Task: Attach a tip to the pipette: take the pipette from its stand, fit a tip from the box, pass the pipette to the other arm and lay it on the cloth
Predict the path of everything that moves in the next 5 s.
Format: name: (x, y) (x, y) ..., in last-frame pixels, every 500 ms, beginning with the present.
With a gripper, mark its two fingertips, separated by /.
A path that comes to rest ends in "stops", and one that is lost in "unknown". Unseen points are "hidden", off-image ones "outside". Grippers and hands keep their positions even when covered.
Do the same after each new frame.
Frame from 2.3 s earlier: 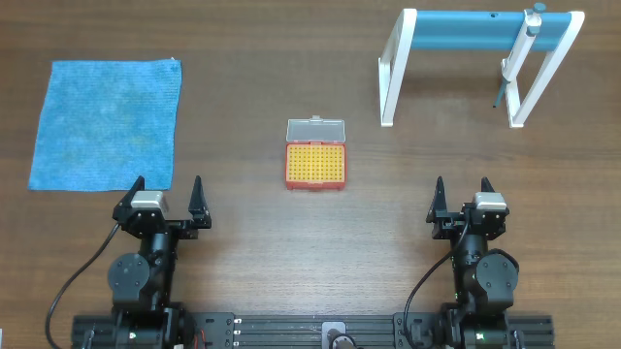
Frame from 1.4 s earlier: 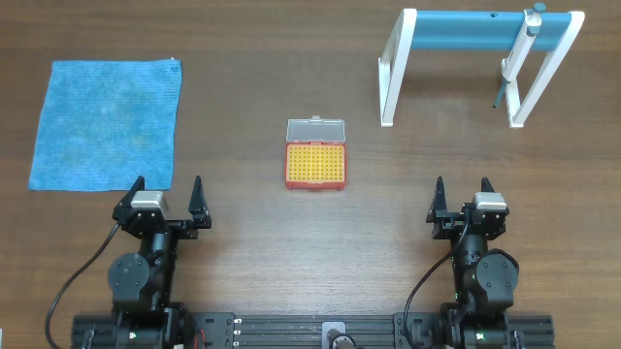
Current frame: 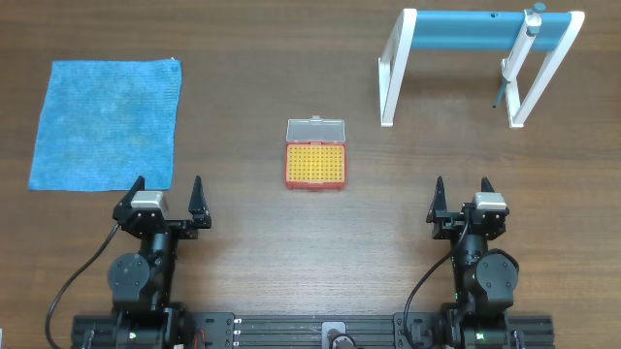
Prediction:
robot's right gripper: (437, 179)/(476, 180) (437, 179)/(476, 180) (437, 179)/(476, 180) (439, 178)/(477, 180) (516, 114)/(563, 128) (513, 96)/(547, 99) (500, 66)/(534, 62) (494, 61)/(522, 58) (494, 56)/(517, 54) (502, 55)/(513, 54) (505, 55)/(511, 55)

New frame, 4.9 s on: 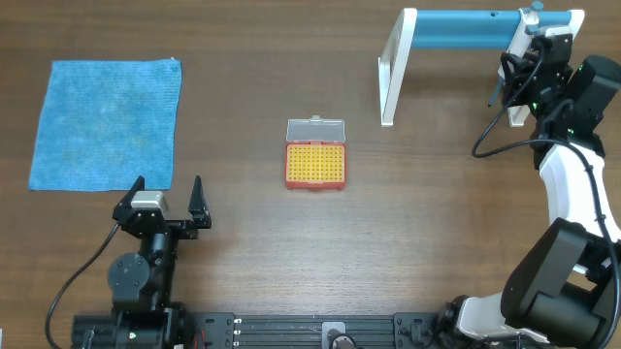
white and blue pipette: (516, 50) (527, 48) (527, 34) (371, 71) (303, 109) (306, 120) (311, 123) (314, 126) stops
robot's right gripper: (505, 55)/(511, 55) (516, 56)/(522, 56) (522, 34)/(528, 33) (342, 80)/(345, 75) (289, 131)/(292, 126) (294, 122)/(298, 120) (305, 133)/(309, 131) stops

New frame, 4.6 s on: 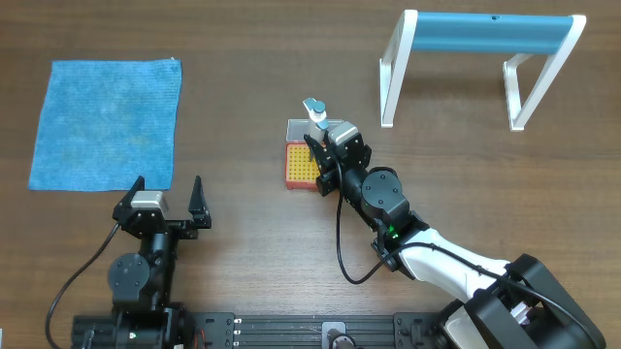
white and blue pipette: (316, 127) (316, 127) (315, 126) (315, 127) (314, 127) (314, 128) (312, 127) (316, 129) (311, 116) (300, 93) (289, 70)
robot's right gripper: (307, 135)/(311, 133) (307, 135)/(311, 133) (306, 135)/(310, 132) (306, 135)/(310, 133) (306, 136)/(310, 133) (306, 137)/(310, 134) (305, 135)/(309, 133) (306, 137)/(310, 134) (309, 126)/(313, 124) (288, 80)/(293, 76) (278, 89)/(283, 85)

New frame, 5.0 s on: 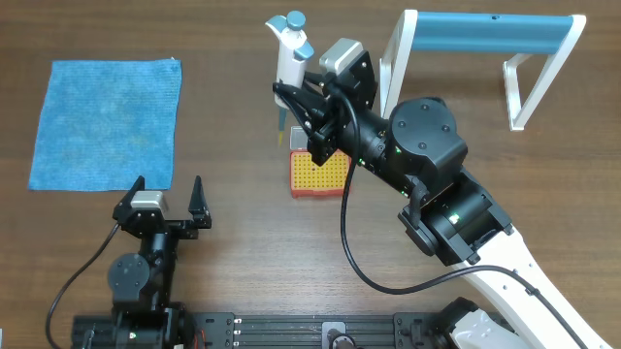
white and blue pipette: (289, 70) (289, 100) (288, 131) (287, 157) (282, 166) (276, 171) (269, 175) (226, 164) (157, 141) (91, 124) (76, 106)
robot's left gripper: (147, 176)/(198, 177) (152, 185)/(201, 232) (185, 174)/(199, 211) (219, 125)/(223, 146) (281, 148)/(272, 189) (279, 148)/(275, 170) (278, 151)/(277, 159) (263, 139)/(263, 147) (180, 107)/(182, 114) (73, 91)/(77, 96) (52, 89)/(57, 93)
robot's right gripper: (278, 89)/(283, 85) (277, 121)/(281, 117) (282, 158)/(284, 155) (282, 173)/(284, 170) (276, 186)/(277, 182) (265, 194)/(266, 191) (260, 201)/(265, 183) (271, 187)/(280, 160) (366, 123)/(404, 105) (527, 213)/(590, 209) (505, 258)/(561, 258)

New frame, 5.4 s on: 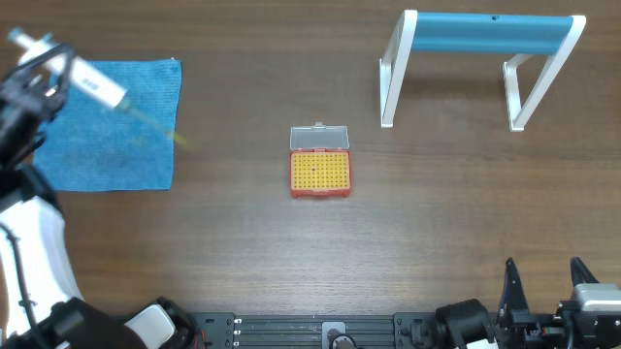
white and blue pipette: (87, 80) (92, 86) (96, 92) (96, 94) (95, 95) (124, 91) (133, 101) (139, 109) (141, 116) stops
robot's left gripper: (83, 42)/(84, 41) (93, 12)/(103, 8) (89, 61)/(99, 59) (95, 98)/(103, 96) (95, 64)/(103, 63) (126, 63)/(135, 63) (136, 80)/(144, 79) (140, 86)/(147, 85) (145, 99)/(152, 97) (145, 99)/(153, 97) (137, 101)/(160, 97)
robot's right gripper: (506, 259)/(563, 259) (498, 280)/(552, 281) (506, 314)/(559, 315) stops

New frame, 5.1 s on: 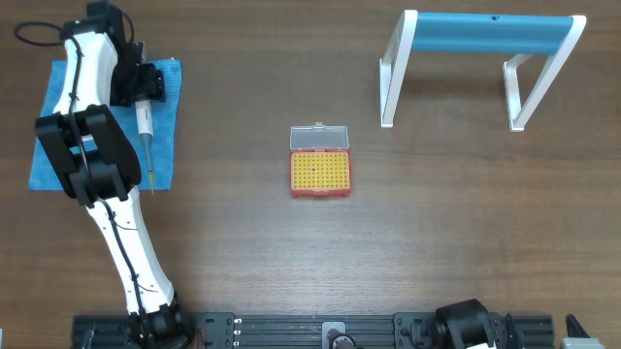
robot's left gripper: (131, 103)/(166, 99) (116, 89)/(160, 84) (72, 31)/(131, 28) outside (8, 141)/(93, 133) (117, 148)/(177, 148) (124, 166)/(181, 165) (144, 177)/(195, 177) stops
robot's right gripper: (506, 316)/(560, 317) (506, 316)/(560, 317) (506, 315)/(560, 317) (506, 315)/(560, 317) (506, 315)/(560, 317) (506, 315)/(560, 316) (506, 315)/(560, 316) (506, 315)/(560, 316) (506, 315)/(560, 316) (509, 311)/(564, 312) (472, 193)/(521, 195)

